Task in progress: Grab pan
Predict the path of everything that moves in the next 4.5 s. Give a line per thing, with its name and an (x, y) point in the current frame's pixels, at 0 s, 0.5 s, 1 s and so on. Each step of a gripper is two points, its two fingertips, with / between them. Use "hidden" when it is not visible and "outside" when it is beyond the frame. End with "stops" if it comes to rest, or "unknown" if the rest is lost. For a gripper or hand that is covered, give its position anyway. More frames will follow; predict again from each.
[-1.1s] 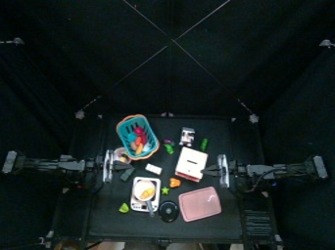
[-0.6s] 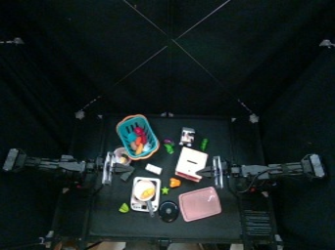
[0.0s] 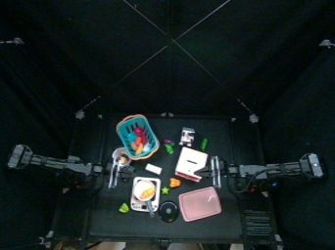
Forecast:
left gripper: (136, 176)/(136, 174) (137, 181)/(138, 177) (139, 184)/(141, 179) (142, 186)/(143, 181) (143, 186)/(145, 181) (145, 186)/(146, 181) (146, 187)/(149, 183) (148, 187)/(150, 185) stops

